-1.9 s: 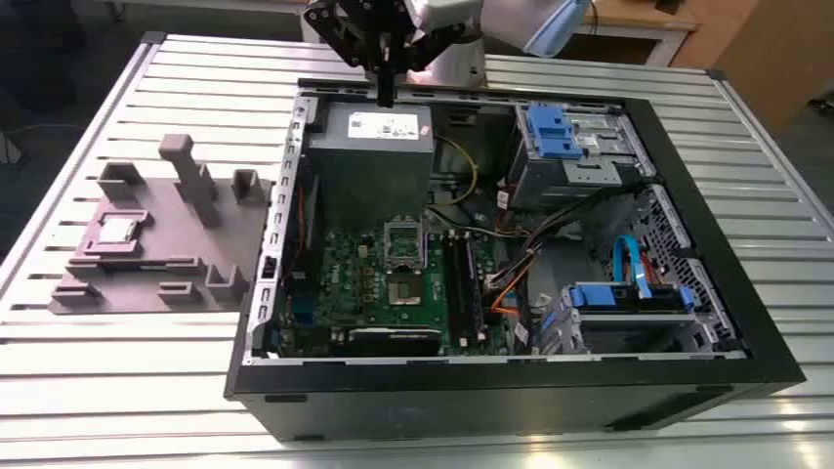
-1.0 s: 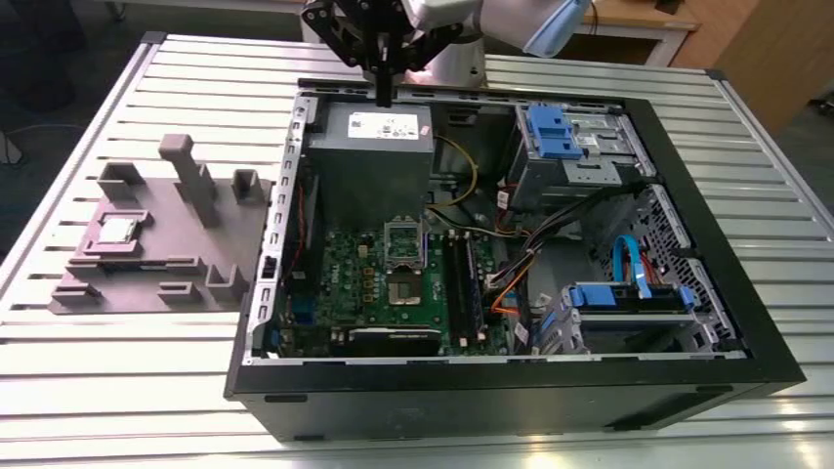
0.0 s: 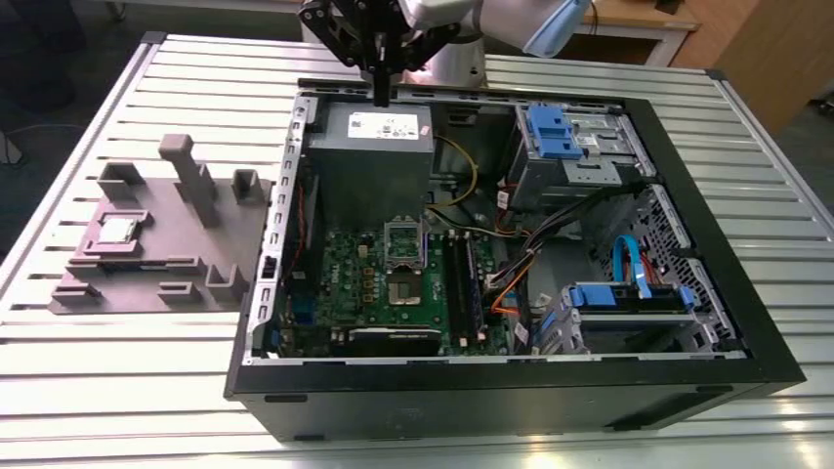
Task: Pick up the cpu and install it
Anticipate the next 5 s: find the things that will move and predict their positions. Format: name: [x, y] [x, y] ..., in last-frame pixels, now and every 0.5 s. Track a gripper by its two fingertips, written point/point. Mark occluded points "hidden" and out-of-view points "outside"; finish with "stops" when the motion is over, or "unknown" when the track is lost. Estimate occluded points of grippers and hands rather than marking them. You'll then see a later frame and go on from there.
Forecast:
gripper: [384, 105]/[383, 105] [381, 105]/[381, 104] [378, 104]/[378, 104] [376, 104]/[375, 104] [374, 104]/[373, 104] [372, 104]/[371, 104] [371, 104]/[370, 104] [370, 104]/[370, 104] stops

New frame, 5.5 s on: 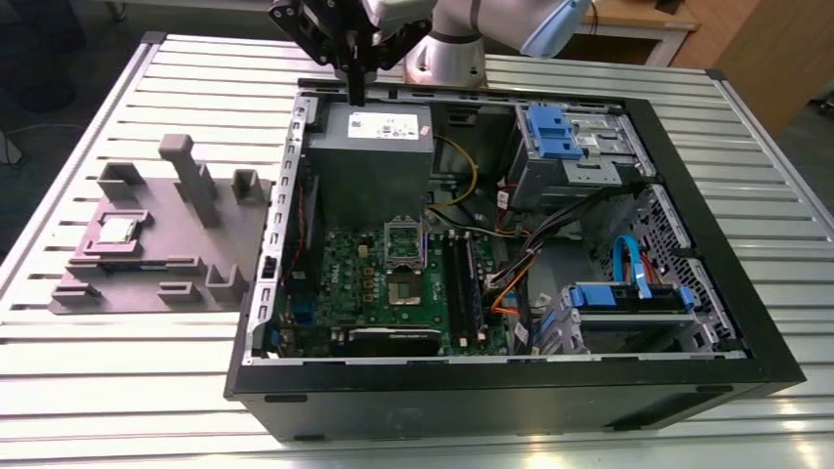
gripper: [360, 104]/[359, 104] [357, 104]/[357, 104] [356, 104]/[356, 104] [354, 104]/[354, 104] [352, 104]/[351, 104] [349, 104]/[349, 104] [348, 104]/[348, 104] [346, 103]/[345, 103] [341, 103]/[341, 103] [337, 103]/[336, 103] [332, 103]/[332, 103]

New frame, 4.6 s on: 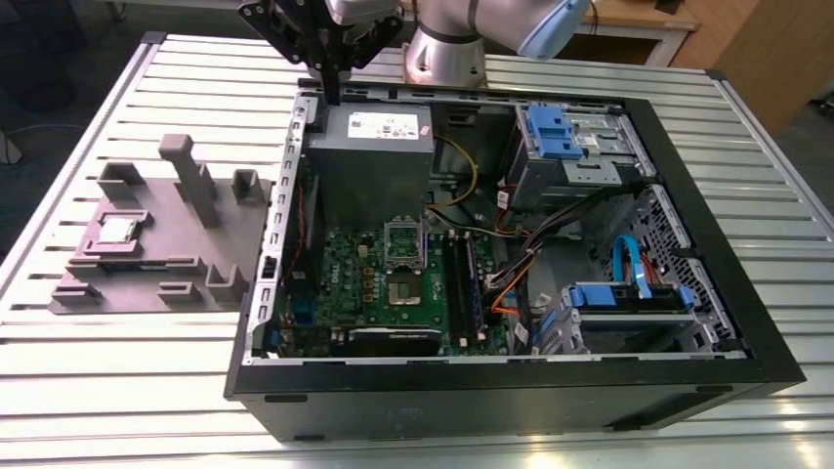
gripper: [336, 103]/[335, 103] [331, 103]/[331, 103] [326, 103]/[326, 103] [321, 103]/[321, 103] [316, 102]/[316, 102] [315, 102]/[314, 102] [314, 102]/[313, 102] [309, 102]/[309, 102] stops

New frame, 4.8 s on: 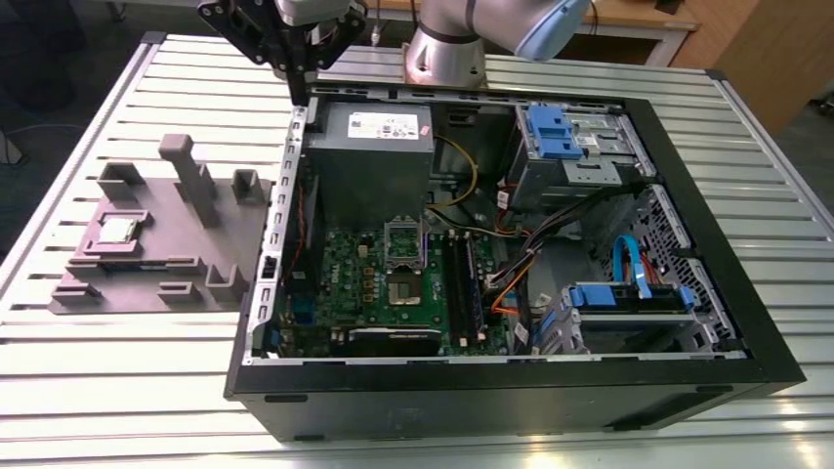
gripper: [304, 105]/[303, 104] [303, 106]/[302, 106] [302, 106]/[302, 106] [302, 106]/[302, 106] [298, 106]/[298, 106] [288, 105]/[287, 105] [278, 105]/[277, 105] [276, 105]/[275, 105] [275, 105]/[275, 105] [269, 105]/[268, 105] [264, 105]/[263, 105]

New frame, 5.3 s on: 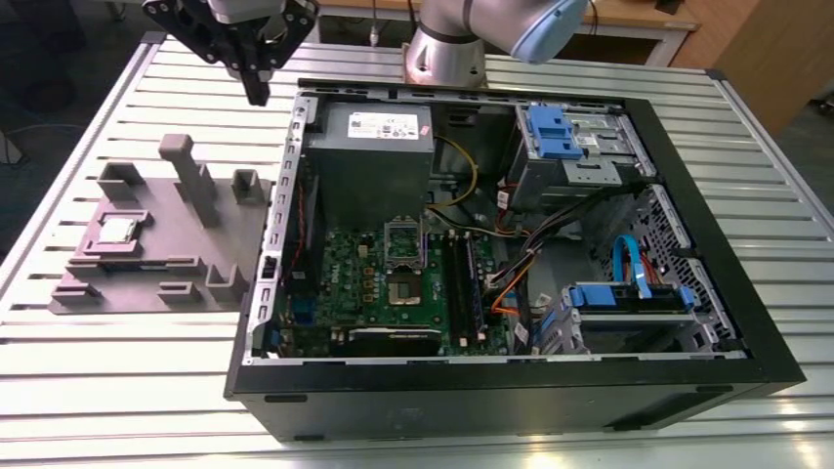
gripper: [262, 105]/[261, 105] [259, 105]/[259, 105] [257, 105]/[256, 104] [254, 104]/[254, 104] [251, 104]/[251, 104] [249, 104]/[248, 104] [247, 104]/[246, 104] stops

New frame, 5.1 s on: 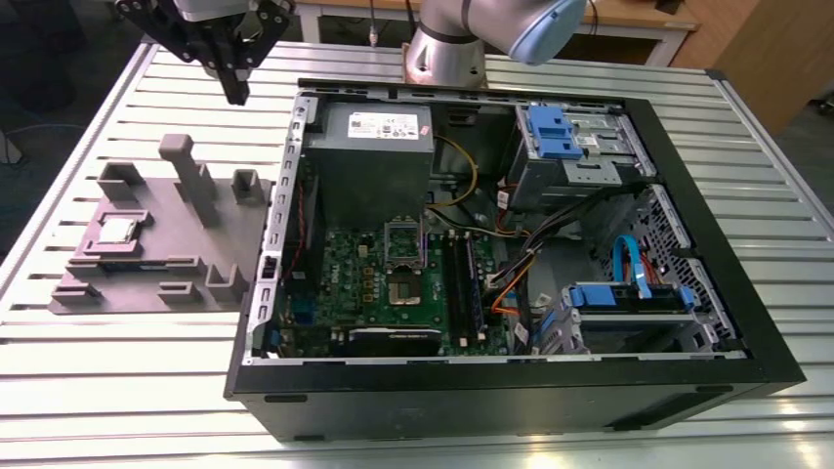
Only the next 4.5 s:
gripper: [241, 104]/[240, 104] [239, 104]/[238, 104] [238, 104]/[237, 104] [235, 104]/[235, 104] [232, 104]/[231, 104] [224, 104]/[224, 104] [216, 103]/[215, 103] [208, 103]/[208, 103] stops

